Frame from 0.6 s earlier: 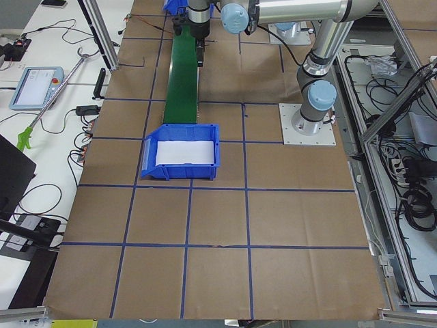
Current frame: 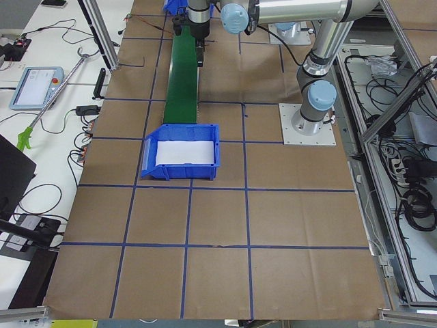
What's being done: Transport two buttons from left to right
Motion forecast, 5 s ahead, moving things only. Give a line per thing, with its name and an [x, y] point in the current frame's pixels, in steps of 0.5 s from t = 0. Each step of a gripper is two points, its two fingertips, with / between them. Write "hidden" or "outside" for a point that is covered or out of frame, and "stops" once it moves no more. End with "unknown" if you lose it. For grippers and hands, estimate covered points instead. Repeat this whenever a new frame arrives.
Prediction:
robot's right gripper: [183, 1]/outside [182, 2]/outside outside outside outside outside outside outside outside stops

